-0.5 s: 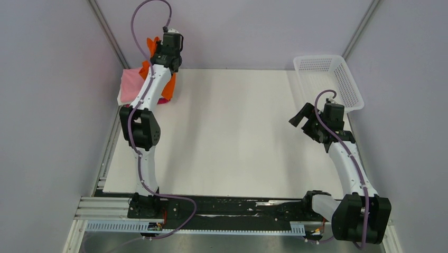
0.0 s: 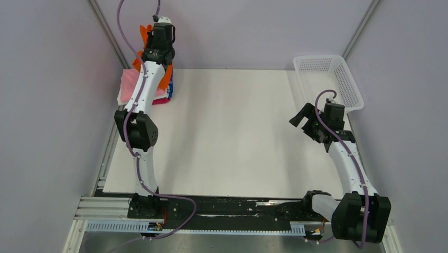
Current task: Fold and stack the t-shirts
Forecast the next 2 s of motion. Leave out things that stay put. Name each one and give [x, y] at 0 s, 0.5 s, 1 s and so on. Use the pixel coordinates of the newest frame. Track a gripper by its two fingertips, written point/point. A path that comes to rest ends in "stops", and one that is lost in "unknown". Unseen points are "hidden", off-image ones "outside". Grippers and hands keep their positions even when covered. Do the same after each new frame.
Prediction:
orange folded t-shirt: [153, 61] [148, 74] [144, 80] stops
robot's left gripper: [146, 50]/[146, 50] [138, 63]/[138, 63] [118, 73]/[136, 71] [134, 74]/[153, 70] [171, 122]/[189, 117]

